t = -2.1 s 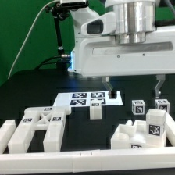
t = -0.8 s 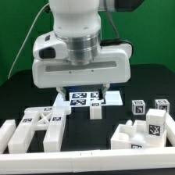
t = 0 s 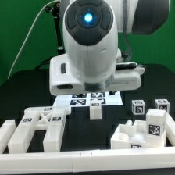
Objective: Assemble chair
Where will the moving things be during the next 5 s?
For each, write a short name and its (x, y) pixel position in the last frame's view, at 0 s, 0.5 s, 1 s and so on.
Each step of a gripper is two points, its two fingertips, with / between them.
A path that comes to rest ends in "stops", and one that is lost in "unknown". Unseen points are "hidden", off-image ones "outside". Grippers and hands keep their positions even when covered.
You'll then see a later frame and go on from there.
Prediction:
white chair leg: (96, 109) (96, 109) (95, 109) (95, 109) (94, 109) (96, 97) (98, 86) (108, 76) (116, 77) (115, 92) (114, 97)
gripper: (82, 96)/(108, 93) (82, 100)/(107, 99) (81, 108)/(106, 107) (83, 110)/(104, 110) (88, 110)/(99, 110) (92, 94)/(104, 93) (91, 82)/(104, 81) (110, 67)/(125, 65) (107, 67)/(123, 65) (106, 82)/(122, 81) (106, 87)/(121, 86)

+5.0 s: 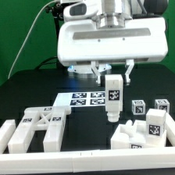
white chair leg: (114, 97) (118, 108) (121, 115) (123, 121) (120, 123) (120, 123) (120, 123) (120, 123) (120, 123) (126, 123) (132, 126)
white chair seat with attached leg: (141, 135) (141, 135) (141, 135) (141, 134) (139, 133) (139, 133) (139, 133) (139, 133) (140, 133) (146, 133) (151, 134)
gripper: (106, 87)/(121, 86) (110, 98)/(125, 97) (113, 105)/(127, 104) (114, 112)/(129, 111) (112, 113)/(130, 113) (104, 113)/(138, 113) (98, 111)/(132, 109) (103, 116)/(137, 113) (110, 117)/(130, 116) (117, 117)/(130, 119) (126, 118)/(133, 123)

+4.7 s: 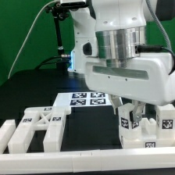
white chair leg: (130, 124) (133, 127) (133, 128) (133, 128) (132, 128) (132, 129) (133, 129) (134, 129) (132, 129) (132, 128) (135, 130)
white chair seat with attached leg: (150, 133) (152, 135) (152, 135) (152, 135) (152, 136) (152, 136) (152, 136) (152, 136) (151, 135) (151, 135) (153, 137)
gripper: (122, 117)/(133, 120) (129, 118)/(133, 123) (123, 118)/(148, 123) (118, 120)/(153, 120) (127, 120)/(142, 121) (134, 121)/(143, 125) (137, 121)/(143, 125) (115, 122)/(146, 125) (117, 124)/(140, 124) (121, 123)/(133, 126) (125, 122)/(127, 127)

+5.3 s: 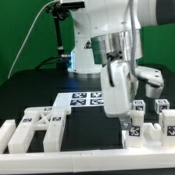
gripper: (129, 122)/(128, 128) (126, 121)/(144, 129) (122, 123)/(151, 126) (122, 123)/(151, 124) (129, 122)/(141, 125) (137, 120)/(138, 126) (133, 119)/(137, 128) (132, 93)/(142, 99) (131, 95)/(141, 102) (129, 92)/(149, 95) (129, 92)/(157, 92)

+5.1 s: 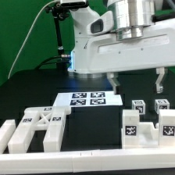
white chair leg: (131, 130) (131, 130) (131, 130) (131, 130) (131, 130) (132, 128) (128, 126) (108, 114) (95, 88) (100, 98) (100, 107)
white chair seat with attached leg: (151, 137) (151, 137) (151, 137) (151, 137) (150, 136) (151, 134) (146, 133) (125, 120) (113, 88) (116, 91) (115, 94)
gripper: (124, 94)/(156, 92) (100, 106)/(133, 105) (103, 119)/(136, 119) (109, 138)/(141, 139) (115, 138)/(135, 138) (122, 138)/(124, 138) (122, 138)/(124, 138) (90, 123)/(92, 123) (84, 92)/(85, 92) (90, 91)/(92, 91) (90, 94)/(92, 94)

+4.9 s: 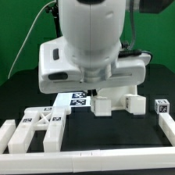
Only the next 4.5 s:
white chair leg: (102, 106) (96, 112) (91, 126) (89, 132) (91, 133) (95, 133) (97, 132) (98, 132) stops
white chair seat with attached leg: (116, 94) (111, 97) (107, 112) (104, 117) (105, 118) (109, 118) (112, 117) (113, 117) stops
gripper: (90, 93)/(92, 93) (84, 100)/(85, 99) (82, 112)/(84, 111) (80, 117)/(82, 117) (81, 117)/(82, 117) (72, 118)/(89, 117) (66, 118)/(94, 117) (66, 118)/(94, 117) (64, 116)/(93, 116) (52, 107)/(85, 105)

